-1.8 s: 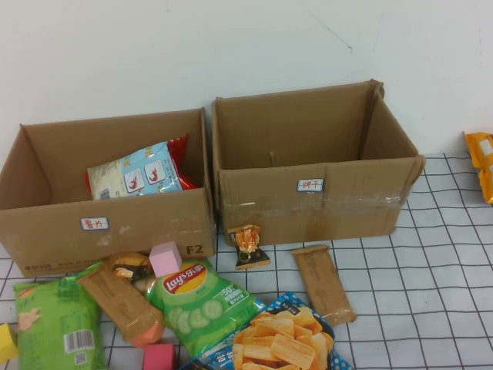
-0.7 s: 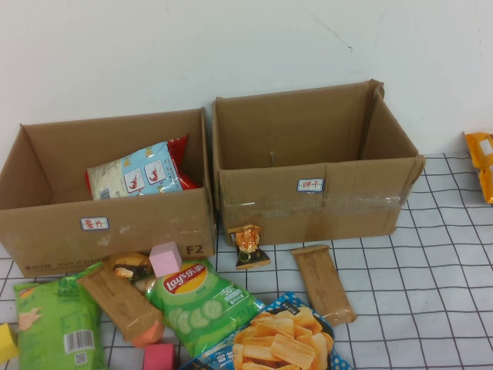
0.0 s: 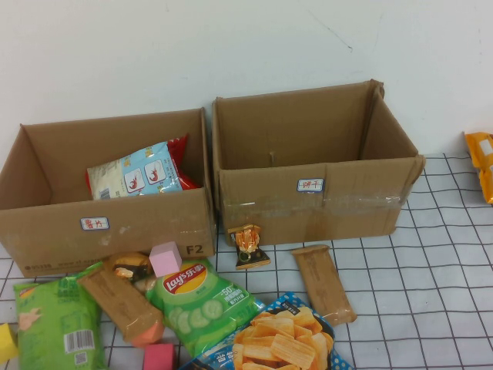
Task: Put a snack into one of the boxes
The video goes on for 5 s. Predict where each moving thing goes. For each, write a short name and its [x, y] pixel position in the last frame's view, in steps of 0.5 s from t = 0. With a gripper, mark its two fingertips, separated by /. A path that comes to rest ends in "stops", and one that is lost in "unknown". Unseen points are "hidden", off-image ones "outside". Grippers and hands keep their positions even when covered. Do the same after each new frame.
green chip bag with barcode: [60, 330] [60, 330] [60, 330] [60, 330] [60, 330] [61, 329] [63, 327] [65, 325] [70, 238] [78, 122] [89, 132]
brown snack packet: [120, 301] [120, 301] [120, 301] [120, 301] [120, 301] [120, 301] [117, 301] [114, 300] [112, 303] [112, 308] [112, 308]
yellow foam cube: [4, 343] [4, 343] hidden hidden [4, 343] [4, 345] [6, 353] [8, 361] [10, 365] stops
robot's left gripper: outside [26, 315]/[26, 315] [16, 314]/[23, 315] [60, 351]/outside [75, 354]/outside [81, 330]/[96, 365] [87, 350]/[90, 356] [89, 351]/[89, 352] [85, 277]/[86, 277] [101, 90]/[102, 90] [110, 101]/[112, 102]

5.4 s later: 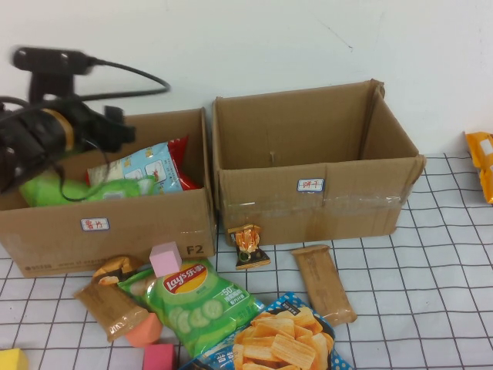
robot's left gripper: [87, 107]/[127, 109] outside outside outside [7, 287]/[7, 287] [8, 287]/[8, 287] [8, 287]/[8, 287] [8, 288]/[8, 288] [9, 289]/[9, 289] [6, 288]/[6, 288] [5, 287]/[5, 287]
robot's right gripper: outside outside outside outside [415, 235]/[415, 235] [252, 255]/[252, 255] [164, 271]/[164, 271] [189, 261]/[189, 260] [303, 259]/[304, 259] [295, 265]/[326, 249] [304, 280]/[337, 266]

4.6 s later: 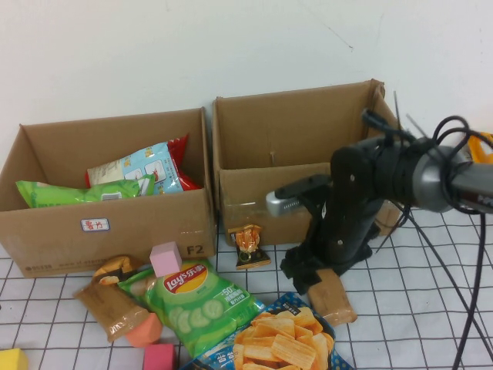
brown snack packet: [324, 285] [324, 286] [324, 285] [315, 225] [299, 127] [287, 66] hidden hidden hidden hidden hidden
robot's right gripper: [298, 271]/[330, 255] [306, 282]/[339, 269] [314, 294]/[341, 282] [314, 264]/[340, 243] [296, 112]/[328, 89] [292, 92]/[326, 81] [405, 5]/[406, 5] outside outside outside outside

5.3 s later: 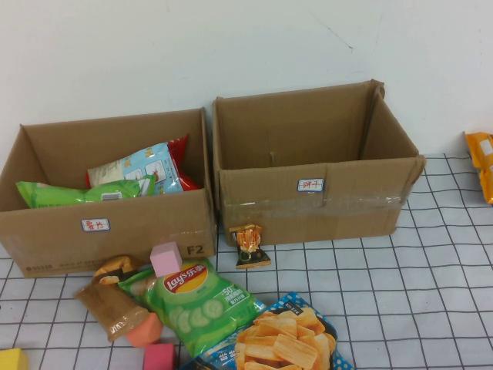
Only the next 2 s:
robot's left gripper: [5, 287]/[5, 287] [5, 287]/[5, 287] outside outside outside

